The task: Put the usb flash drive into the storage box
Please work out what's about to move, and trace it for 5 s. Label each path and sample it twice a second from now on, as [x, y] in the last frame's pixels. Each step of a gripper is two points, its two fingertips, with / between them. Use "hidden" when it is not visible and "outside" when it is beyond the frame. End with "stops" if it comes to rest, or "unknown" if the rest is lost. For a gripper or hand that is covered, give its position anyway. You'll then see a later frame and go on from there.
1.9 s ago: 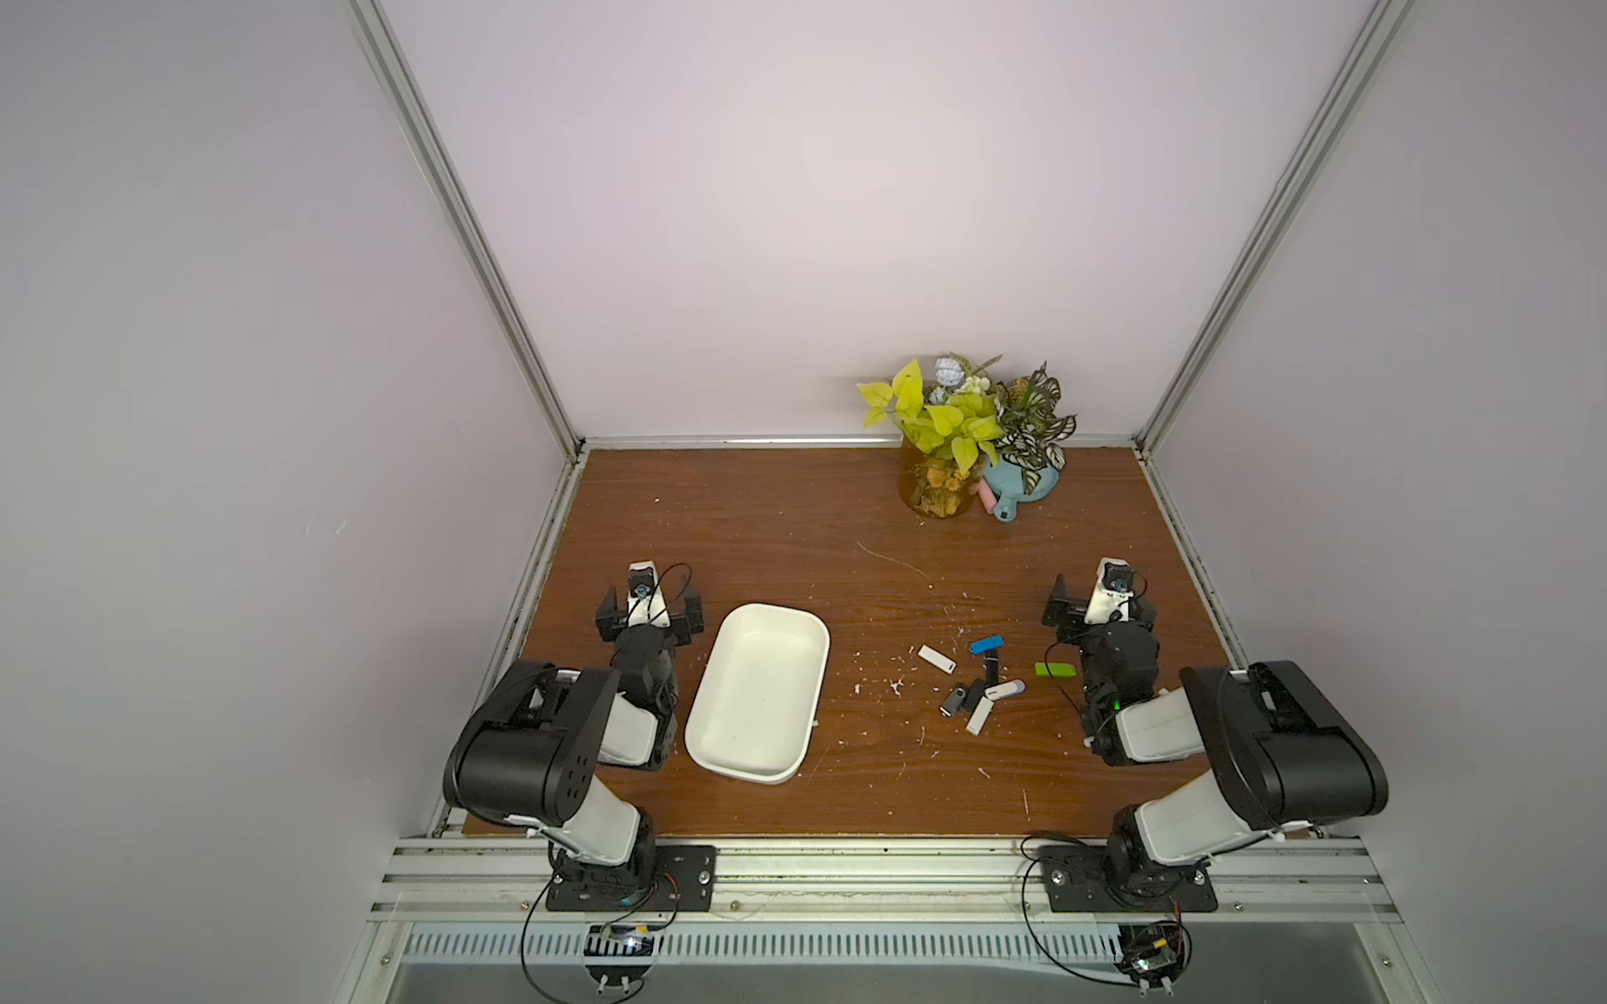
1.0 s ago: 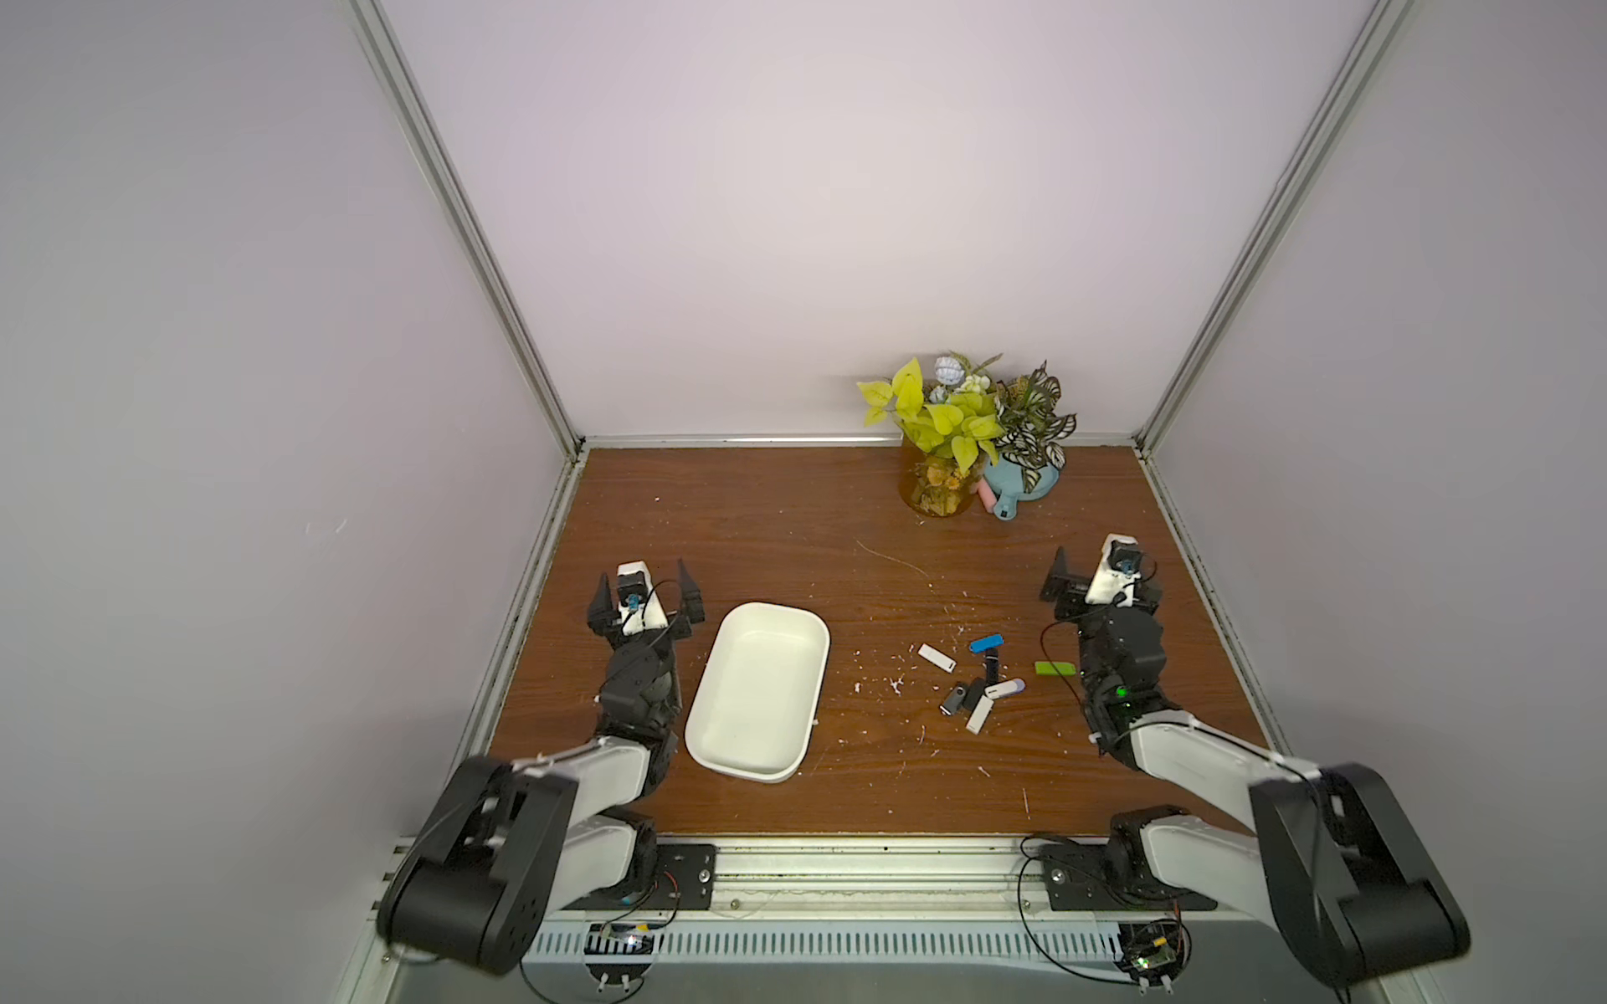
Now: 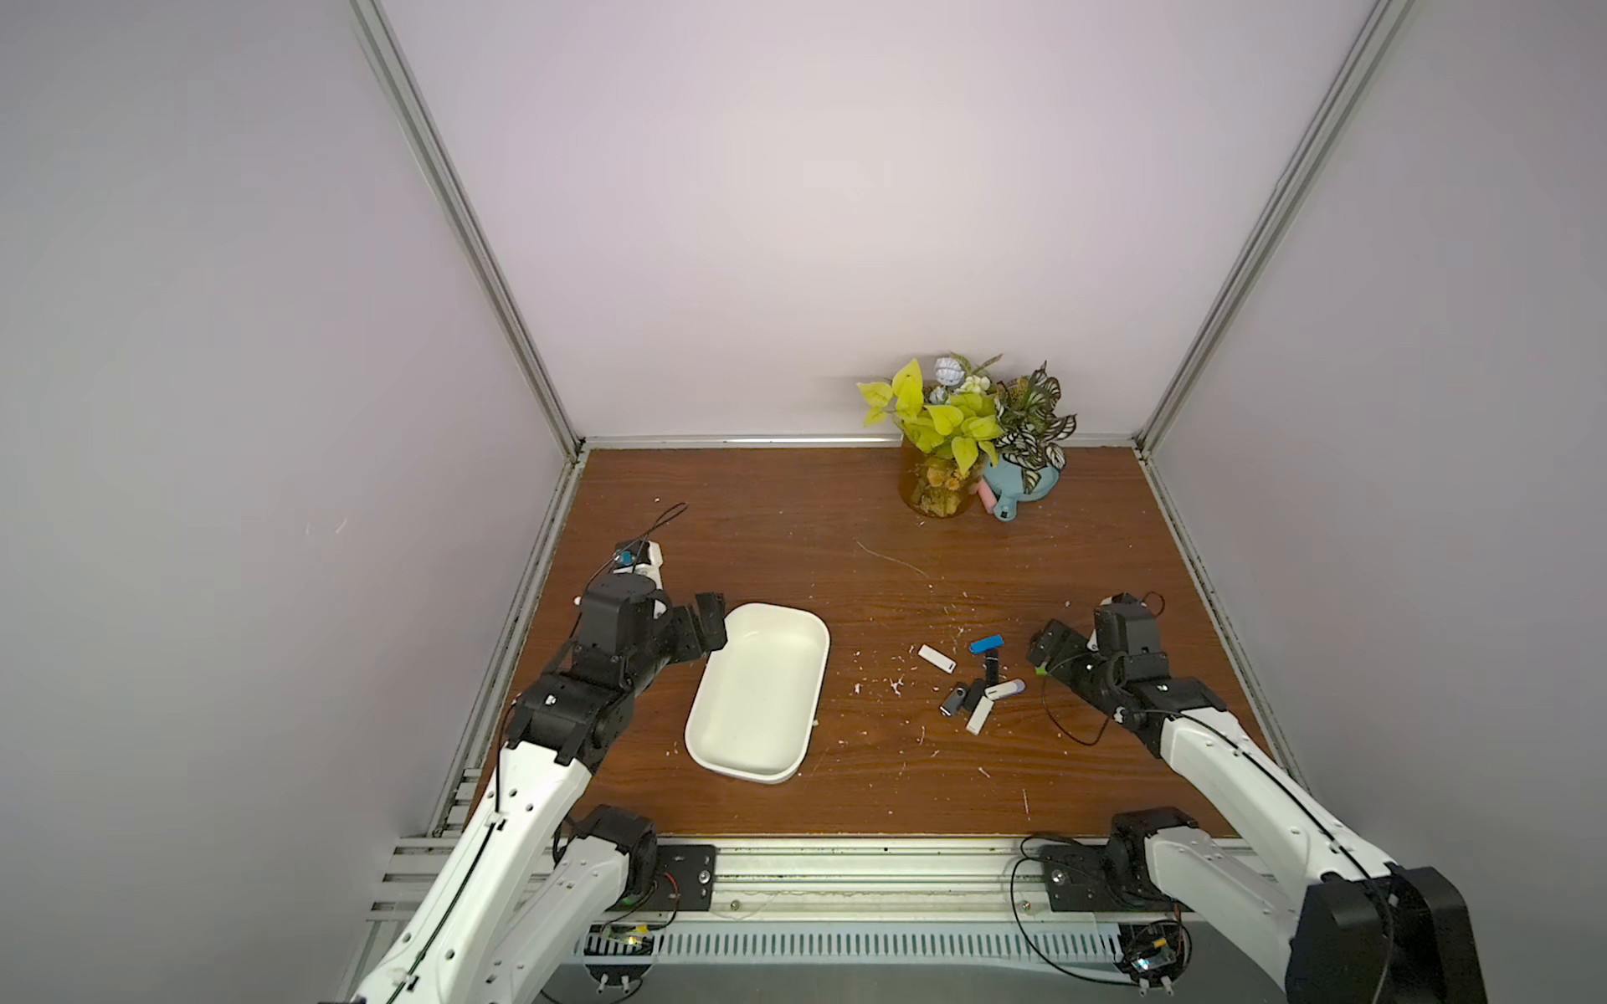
white storage box: [758, 690] [758, 690] [758, 690] [758, 690] [758, 690] [758, 690] [758, 690] [746, 692] [726, 684] [742, 677] [774, 674]
green usb flash drive: hidden hidden [1054, 669] [1052, 665] hidden hidden [799, 640] hidden hidden hidden hidden
right gripper: [1032, 660]/[1052, 622] [1026, 660]/[1050, 627] [1023, 649]/[1043, 617] [1028, 647]/[1046, 623] [1031, 661]/[1041, 644] [1022, 661]/[1028, 646] [884, 654]/[888, 638] [763, 653]/[765, 637] [729, 652]/[731, 637] [732, 633]/[737, 619] [748, 608]/[756, 595]

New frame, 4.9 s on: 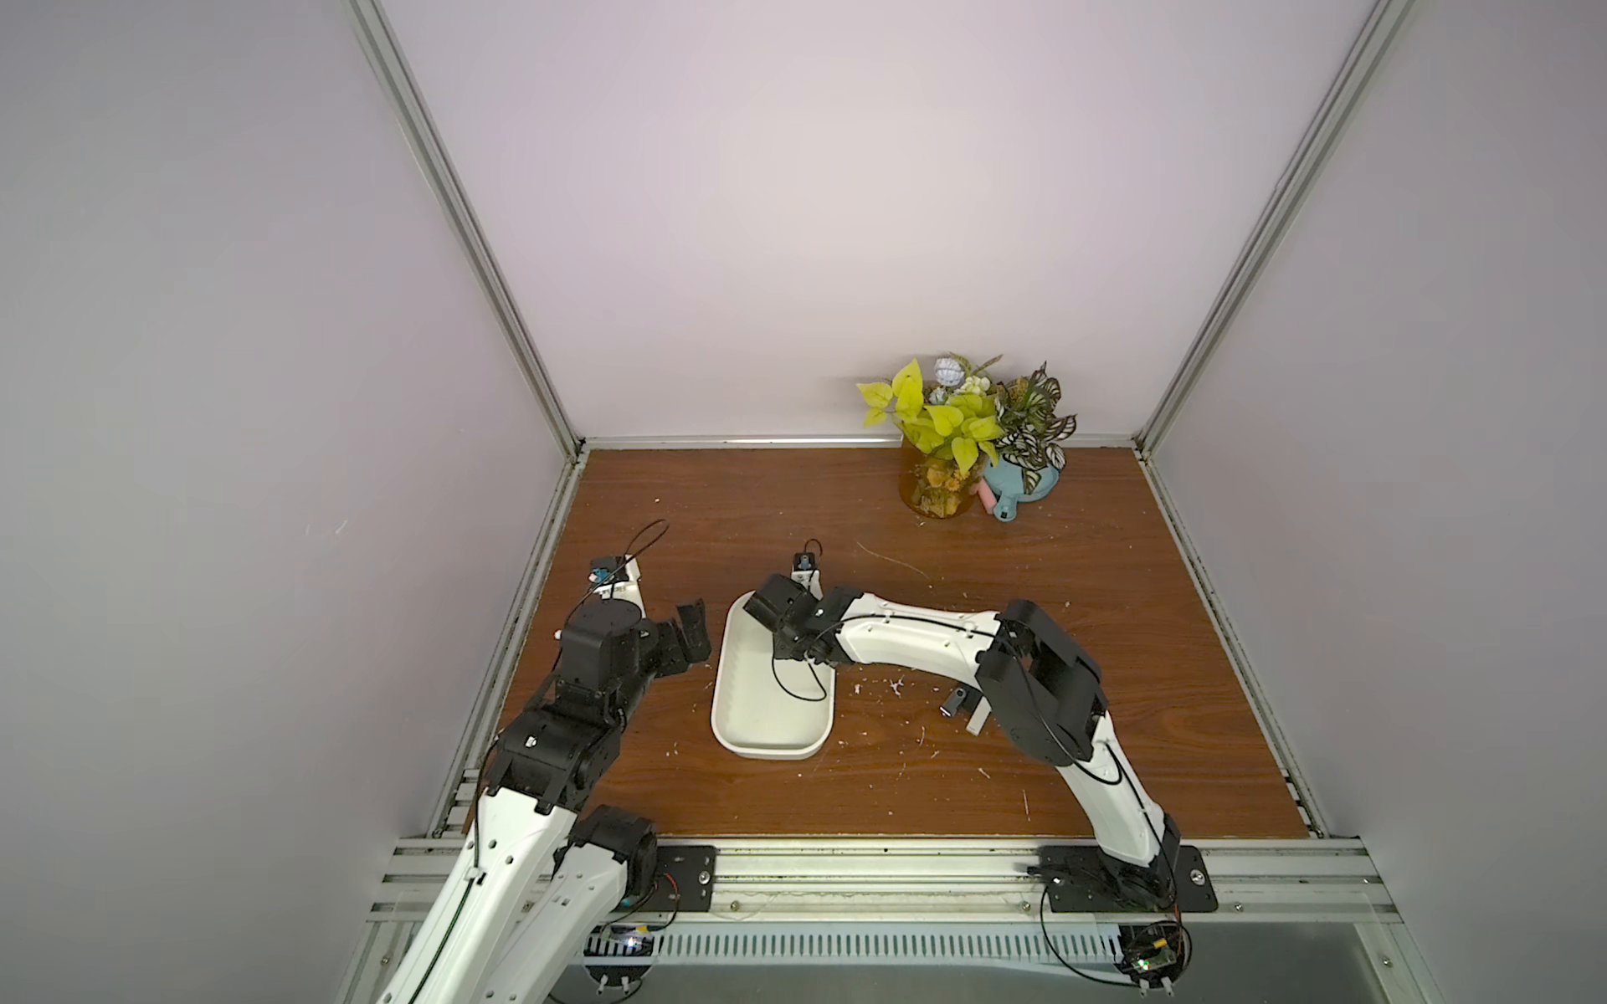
left gripper: [706, 655]/[700, 602] [706, 655]/[700, 602] [730, 659]/[732, 606] [791, 668]/[810, 616] [934, 656]/[959, 617] [997, 670]/[1024, 640] [989, 668]/[1009, 650] [989, 665]/[1004, 653] [987, 661]/[1002, 648] [884, 632]/[897, 623] [805, 665]/[819, 660]
right gripper: [748, 610]/[756, 597] [746, 602]/[756, 587] [819, 611]/[833, 586] [1001, 631]/[1013, 595] [1075, 665]/[1096, 636] stops

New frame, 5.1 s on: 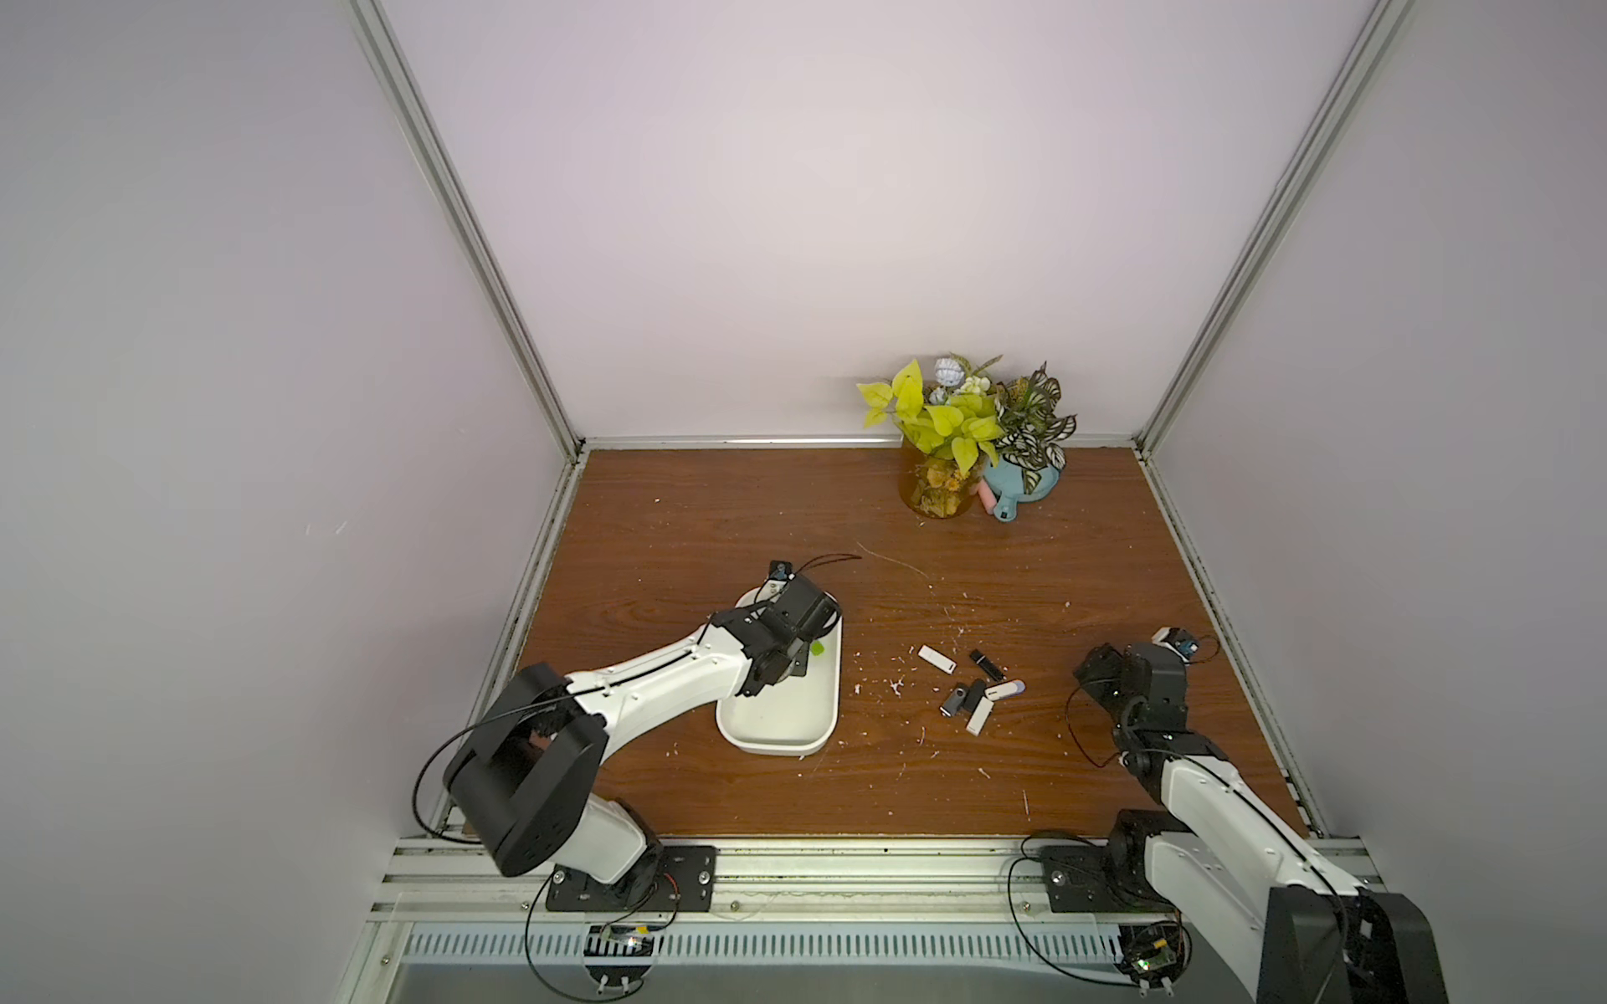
left gripper: [791, 675]/[806, 670] [799, 665]/[814, 661] [812, 659]/[827, 654] [814, 674]/[829, 669] [809, 700]/[824, 695] [805, 727]/[820, 722] [802, 717]/[819, 693] [795, 686]/[815, 629] [756, 708]/[774, 646] stops
right gripper: [1077, 673]/[1100, 645] [1075, 673]/[1097, 645] [1075, 673]/[1097, 645] [1075, 673]/[1097, 645] [1075, 673]/[1097, 645] [1075, 673]/[1097, 645] [1057, 666]/[1074, 635] [1022, 650]/[1028, 615] [983, 665]/[982, 628] [977, 673]/[973, 645] [961, 655]/[957, 632]

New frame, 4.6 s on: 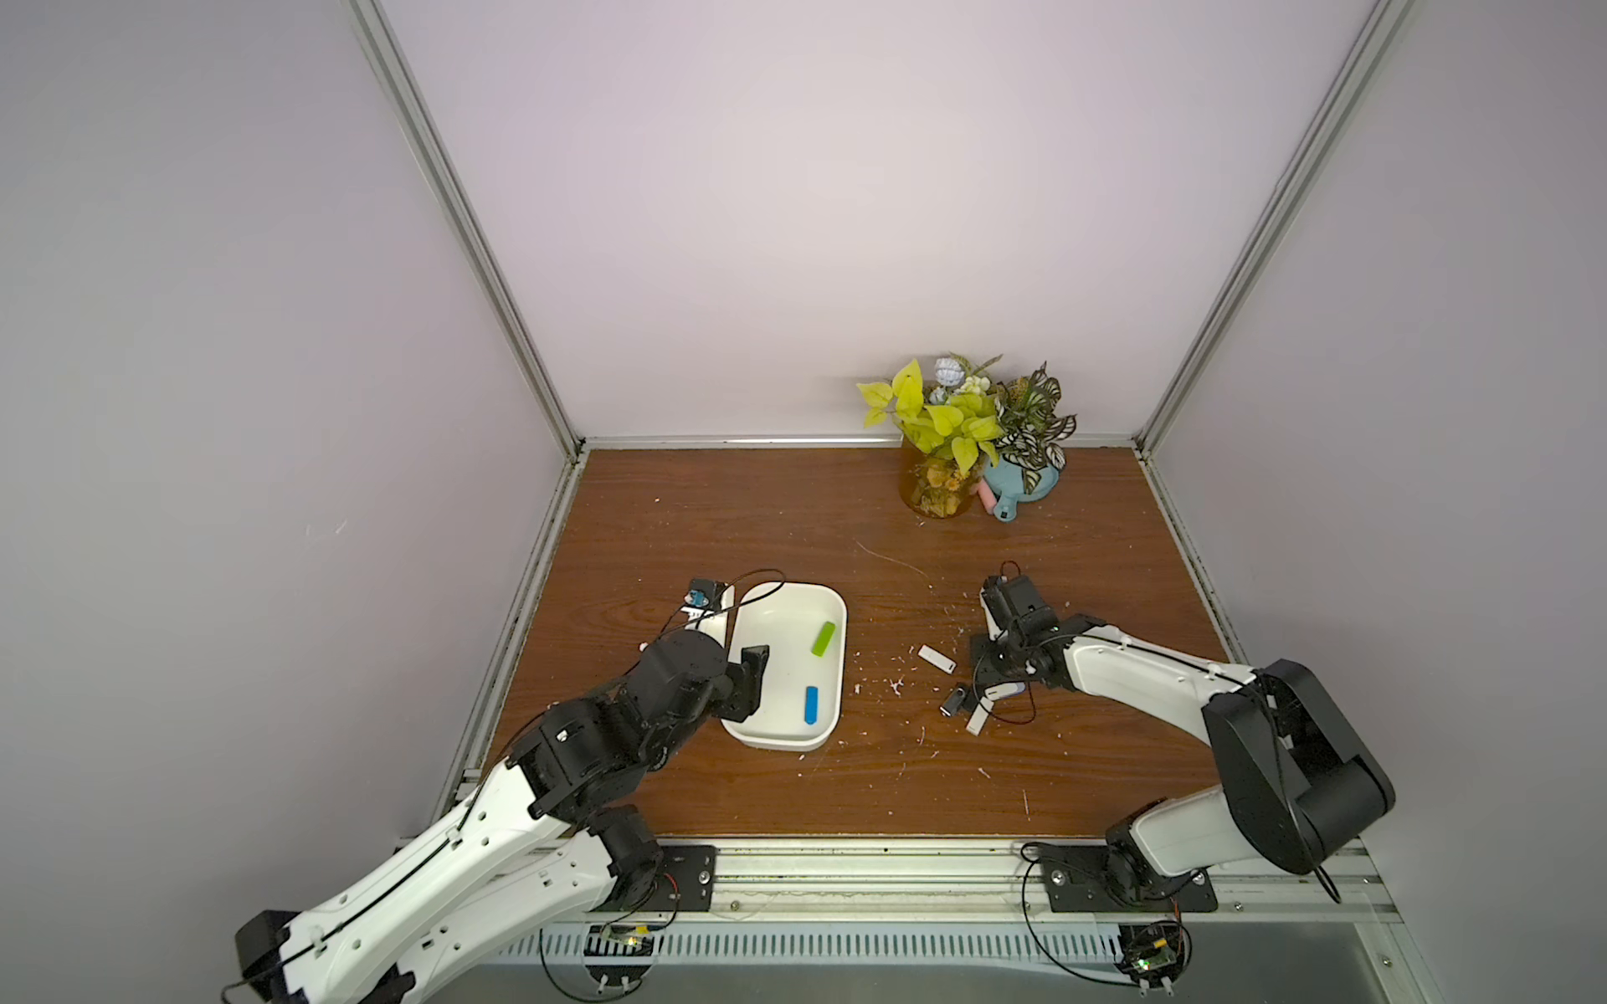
left gripper: [751, 713]/[766, 650] [748, 713]/[763, 647] [741, 710]/[756, 643] [738, 705]/[748, 638] [738, 705]/[746, 642] [739, 705]/[747, 643] [752, 708]/[762, 649] [829, 722]/[849, 676] [964, 731]/[994, 694] [993, 735]/[1016, 703] [986, 733]/[1007, 710]
right gripper: [977, 673]/[972, 648] [957, 650]/[954, 628] [891, 633]/[889, 612] [768, 645]/[766, 625] [754, 647]/[755, 629] [753, 644]/[758, 619] [807, 633]/[816, 599] [1023, 616]/[1037, 581] [1067, 668]/[1086, 636] stops

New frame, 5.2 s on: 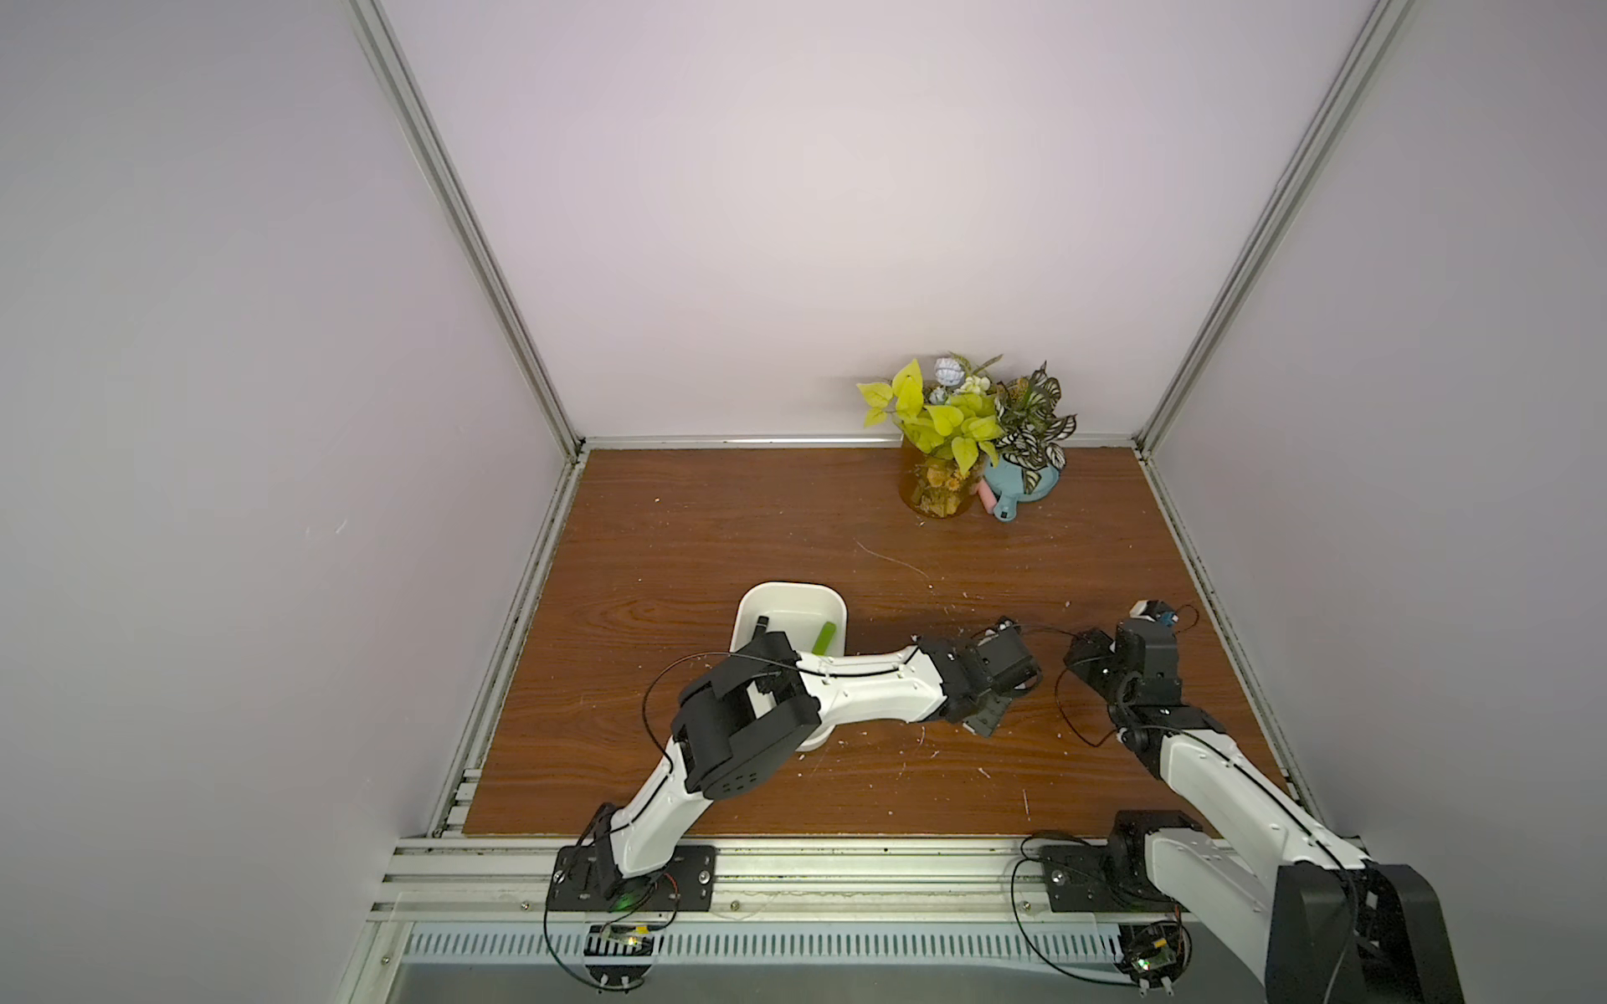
left gripper: [982, 733]/[1002, 713] [981, 727]/[997, 717] [979, 721]/[997, 711] [977, 716]/[995, 703] [974, 718]/[992, 703] [977, 723]/[992, 712] [975, 724]/[988, 714] [972, 713]/[984, 703] [778, 705]/[794, 698] [751, 725]/[766, 718] [753, 725]/[774, 714]

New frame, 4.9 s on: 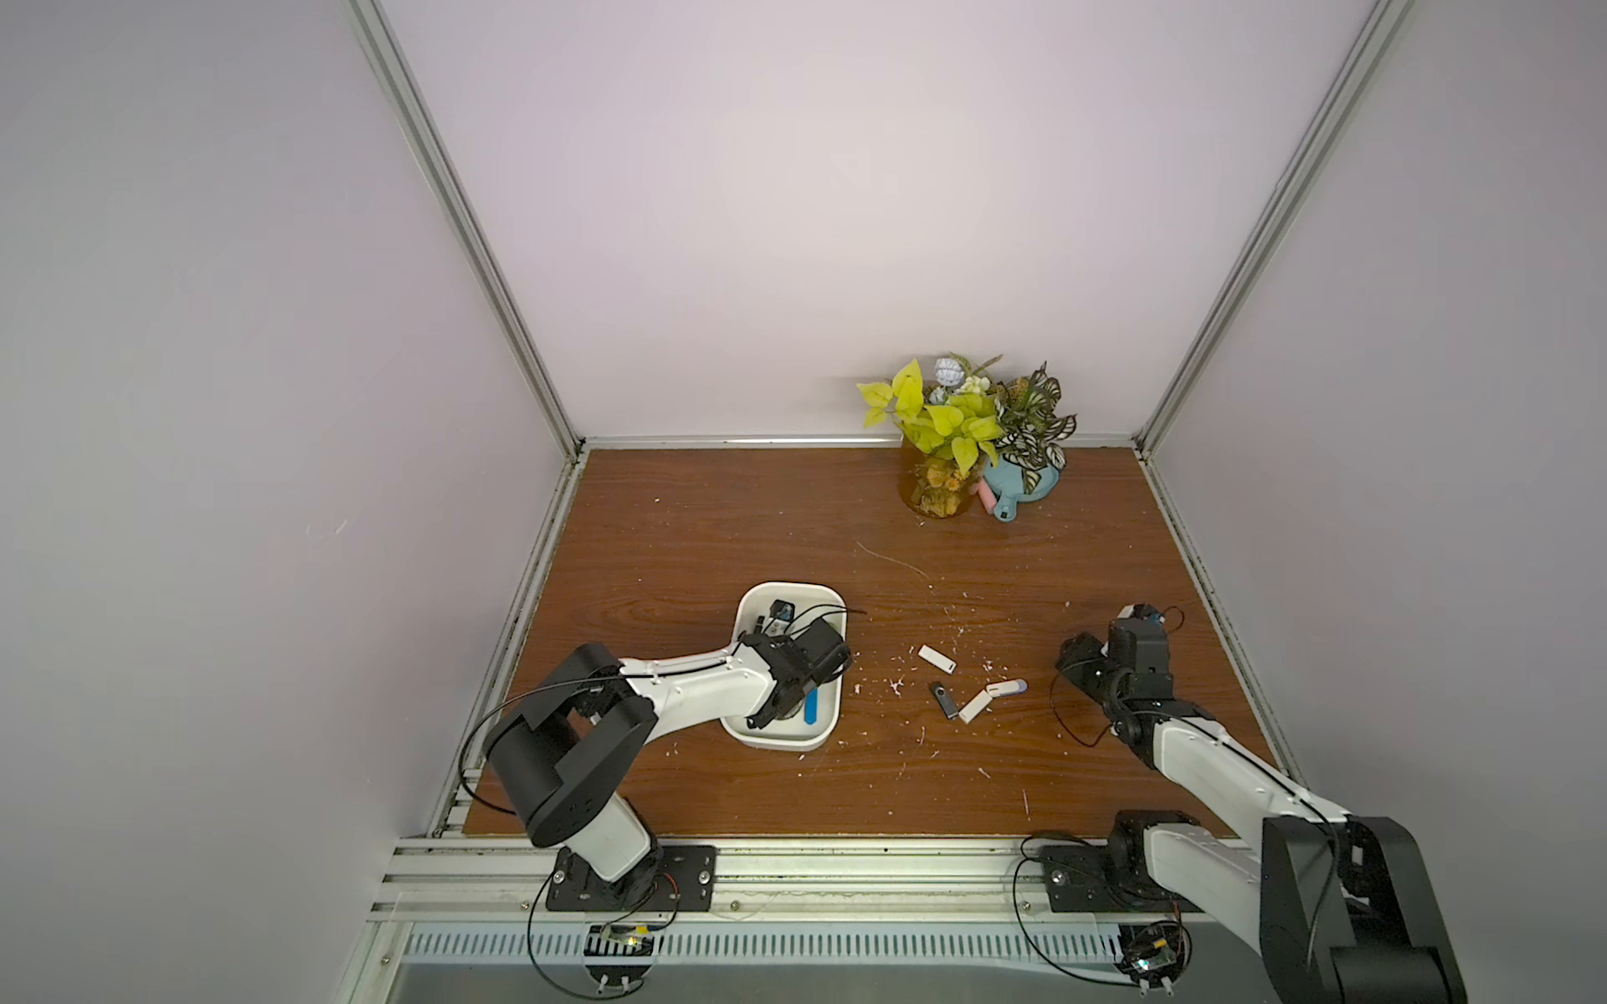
white and lilac usb flash drive: [1007, 688] [1007, 688] [1007, 688] hidden hidden hidden hidden [927, 612] hidden hidden hidden
left gripper: [753, 728]/[771, 718] [751, 715]/[788, 700] [758, 703]/[776, 640] [757, 712]/[770, 651] [756, 715]/[768, 655] [757, 715]/[768, 655] [758, 715]/[768, 655] [751, 714]/[763, 650] [731, 708]/[743, 637] stops
right gripper: [1057, 665]/[1072, 635] [1057, 665]/[1072, 635] [1004, 655]/[1004, 620] [994, 695]/[1003, 658] [986, 699]/[998, 664] [982, 687]/[988, 657] [971, 670]/[973, 648] [895, 626]/[895, 606] [778, 640]/[779, 620] [765, 643]/[768, 623] [752, 645]/[756, 625]

